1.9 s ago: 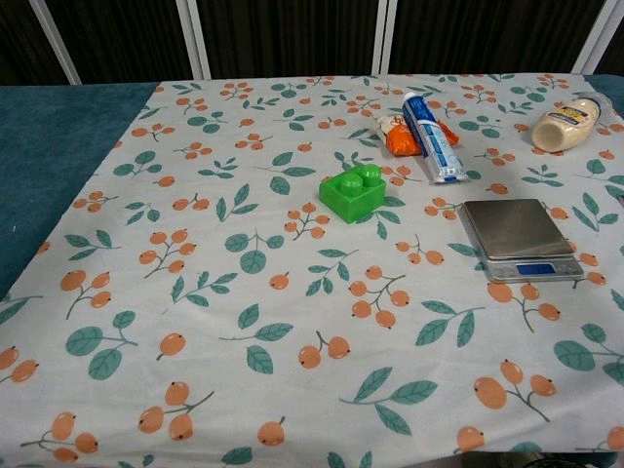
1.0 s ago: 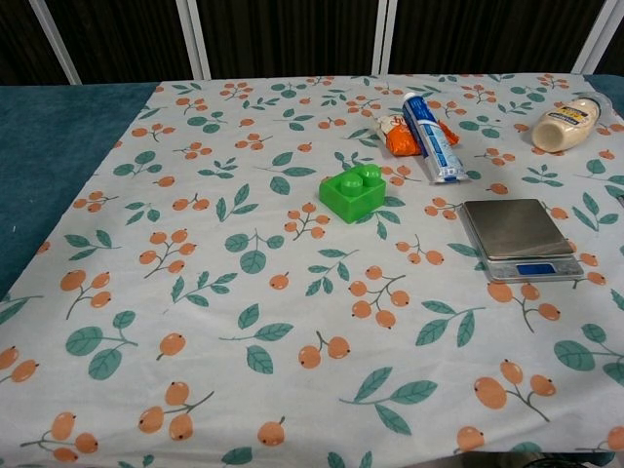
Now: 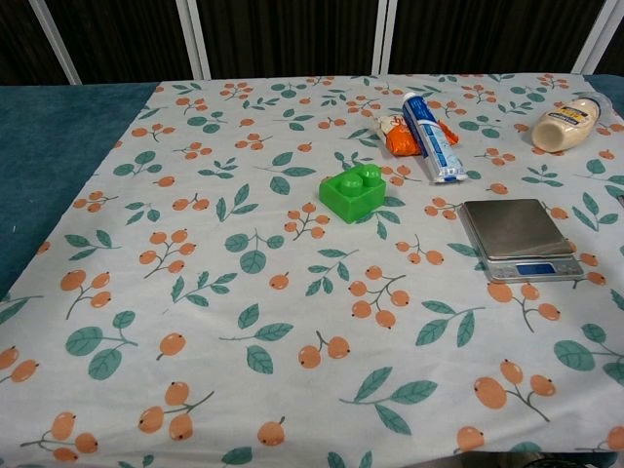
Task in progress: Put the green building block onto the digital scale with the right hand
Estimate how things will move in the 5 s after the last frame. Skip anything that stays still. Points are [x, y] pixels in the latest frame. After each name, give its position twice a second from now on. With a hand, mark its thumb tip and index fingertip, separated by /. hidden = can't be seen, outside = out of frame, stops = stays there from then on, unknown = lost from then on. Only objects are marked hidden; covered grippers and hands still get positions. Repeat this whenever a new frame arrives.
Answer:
five-fingered robot hand: outside [614, 276]/[543, 225] [551, 291]/[488, 255] [553, 297]/[491, 263] [553, 298]/[492, 269] [557, 298]/[496, 270] [561, 297]/[500, 269] [558, 300]/[497, 271] [558, 300]/[496, 272] [555, 300]/[496, 266] [548, 295]/[497, 238]

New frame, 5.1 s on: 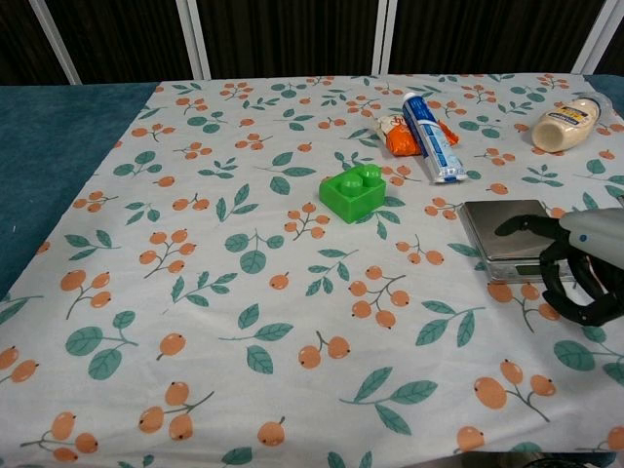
green building block: [352, 193] [352, 193] [352, 193] [352, 193] [353, 196] [356, 174] [435, 168] [504, 202] [517, 217] [517, 222] [517, 222]
five-fingered robot hand: [546, 294]/[497, 232] [515, 239]/[471, 132] [421, 183]/[376, 95] [370, 199]/[329, 129] [362, 217]/[331, 179] [361, 196]/[335, 157] [441, 192]/[407, 151] [512, 224]/[472, 186] [533, 233]/[486, 182] [551, 225]/[486, 137] outside

